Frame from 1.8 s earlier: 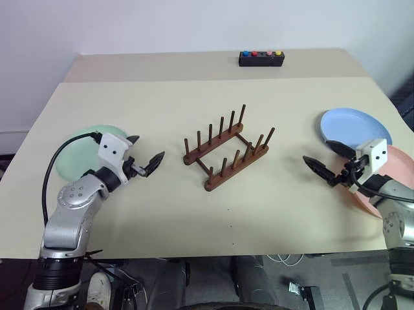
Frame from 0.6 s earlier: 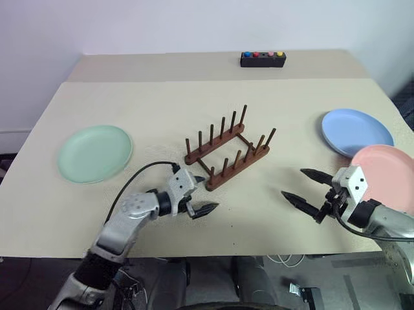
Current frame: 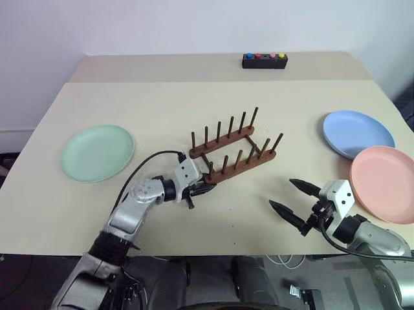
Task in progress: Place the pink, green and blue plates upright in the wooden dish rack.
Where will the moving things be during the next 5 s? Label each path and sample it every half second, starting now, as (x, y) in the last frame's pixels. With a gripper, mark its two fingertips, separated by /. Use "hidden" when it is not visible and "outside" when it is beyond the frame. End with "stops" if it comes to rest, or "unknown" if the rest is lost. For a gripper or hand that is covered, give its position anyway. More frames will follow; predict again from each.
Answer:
wooden dish rack: (234, 149) (248, 150) (249, 150) (249, 150) (249, 150) (249, 147) (248, 143) stops
pink plate: (387, 184) (387, 184) (387, 184) (387, 184) (387, 184) (387, 184) (387, 184) (387, 184) (386, 186) (396, 138) (338, 83)
left gripper: (212, 177)/(217, 185) (216, 170)/(219, 181) (217, 161)/(221, 187) (195, 175)/(196, 180) (223, 189)/(224, 191) (222, 189)/(223, 191) (221, 189)/(222, 192) (225, 189)/(227, 193) stops
right gripper: (289, 180)/(268, 200) (281, 182)/(261, 202) (284, 185)/(261, 205) (279, 183)/(276, 185) (283, 174)/(280, 177) (302, 170)/(289, 178) (320, 165)/(297, 179) (358, 172)/(325, 185) (364, 186)/(351, 192) (367, 161)/(361, 165) (328, 106)/(317, 110)

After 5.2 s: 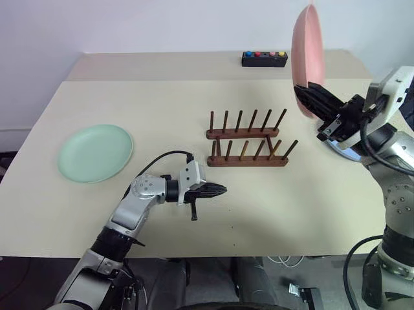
pink plate: (308, 61) (275, 95) (287, 96) (287, 98) (288, 108) (289, 121) stops
green plate: (95, 154) (95, 154) (95, 154) (95, 154) (95, 154) (95, 154) (95, 154) (96, 151) (100, 143) (103, 136) (161, 96)
left gripper: (226, 187)/(228, 191) (224, 187)/(224, 189) (224, 186)/(226, 189) (224, 186)/(226, 189) (224, 186)/(226, 189) (225, 185)/(226, 189) (206, 161)/(214, 170) (159, 126)/(174, 142) (115, 132)/(123, 143) (70, 138)/(72, 144) (119, 83)/(123, 87)
right gripper: (308, 82)/(294, 86) (289, 107)/(276, 111) (299, 104)/(287, 106) (302, 103)/(290, 104) (307, 102)/(293, 104) (320, 96)/(302, 101) (320, 97)/(301, 117) (288, 120)/(271, 157) (263, 133)/(250, 169) (238, 147)/(228, 181) (242, 123)/(228, 158)

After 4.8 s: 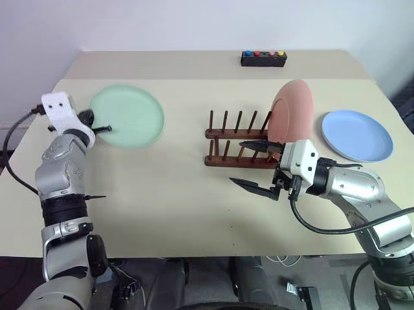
green plate: (127, 116) (212, 66) (240, 64) (237, 66) (232, 61) (235, 67) (247, 87) (252, 94) (254, 99) (256, 106) (256, 116)
left gripper: (90, 110)/(92, 116) (163, 42)/(168, 44) (186, 39)/(191, 41) (127, 22)/(148, 18) (84, 23)/(117, 17) (121, 83)/(150, 85) (143, 105)/(169, 111) (154, 117)/(178, 127) (169, 134)/(189, 150) (182, 148)/(198, 168) (185, 150)/(201, 171)
right gripper: (239, 143)/(228, 178) (246, 93)/(228, 129) (231, 102)/(221, 130) (227, 109)/(222, 125) (224, 105)/(220, 111) (241, 88)/(227, 91) (258, 93)/(242, 93) (263, 95)/(247, 95) (264, 96)/(247, 96) (266, 97)/(247, 98) (268, 97)/(245, 101)

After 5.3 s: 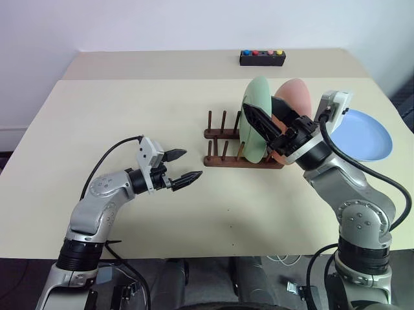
blue plate: (357, 135) (357, 135) (357, 135) (357, 135) (365, 134) (387, 79) (329, 32) (238, 32) (229, 86) (224, 91) (222, 98)
left gripper: (187, 151)/(202, 172) (188, 151)/(203, 171) (193, 154)/(208, 176) (200, 158)/(214, 182) (199, 157)/(213, 181) (192, 150)/(207, 173) (184, 144)/(200, 166) (178, 142)/(194, 163) stops
right gripper: (269, 96)/(243, 103) (298, 82)/(266, 105) (350, 92)/(313, 120) (361, 142)/(332, 159) (352, 149)/(335, 158) (357, 108)/(350, 112) (320, 59)/(305, 62) (260, 44)/(237, 47) (240, 96)/(226, 97) (235, 101)/(222, 102) (234, 103)/(221, 104)

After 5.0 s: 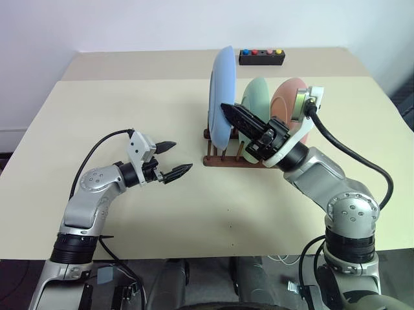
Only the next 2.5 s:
blue plate: (222, 98) (220, 120) stops
left gripper: (177, 143)/(193, 164) (177, 143)/(193, 164) (174, 147)/(191, 168) (171, 153)/(188, 173) (166, 159)/(183, 179) (162, 158)/(180, 178)
right gripper: (234, 103)/(221, 104) (230, 101)/(213, 105) (264, 124)/(245, 134) (305, 156)/(283, 172) (334, 175)/(310, 194) (339, 171)/(316, 189)

